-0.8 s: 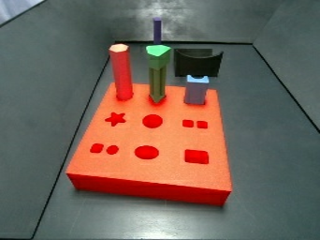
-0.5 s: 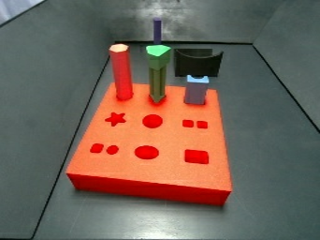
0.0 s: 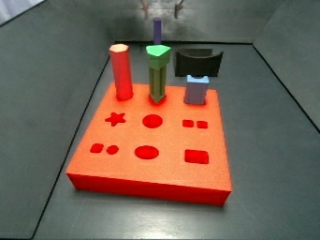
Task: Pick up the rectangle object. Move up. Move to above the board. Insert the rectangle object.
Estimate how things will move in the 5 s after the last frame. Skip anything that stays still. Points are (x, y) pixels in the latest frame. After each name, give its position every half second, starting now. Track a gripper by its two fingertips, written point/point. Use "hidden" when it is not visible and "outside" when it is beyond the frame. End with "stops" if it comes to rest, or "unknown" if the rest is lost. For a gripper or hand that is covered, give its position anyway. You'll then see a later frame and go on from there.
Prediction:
purple rectangular peg: (158, 37) (157, 37) (156, 37) (155, 37) (154, 37) (154, 26) (154, 12) (153, 3) stops
gripper: (174, 19)/(149, 20) (170, 27)/(146, 29) (164, 29)/(150, 30) (162, 29)/(151, 30) (160, 29)/(149, 30) (161, 17)/(150, 18) (160, 4)/(149, 4) outside outside outside outside

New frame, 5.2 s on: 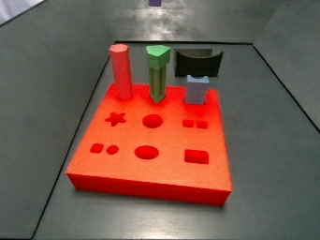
purple rectangular peg: (155, 2) (157, 2) (167, 15) (185, 36) (196, 63) (197, 99) (196, 119) (198, 127) (204, 130) (203, 132) (199, 133)
gripper: outside outside outside (211, 6)/(178, 4) (215, 61)/(185, 53) (214, 109)/(191, 95) (201, 127)/(189, 109) (203, 134)/(196, 114) (214, 143)/(210, 121) (211, 142)/(212, 120) (207, 137)/(206, 116)

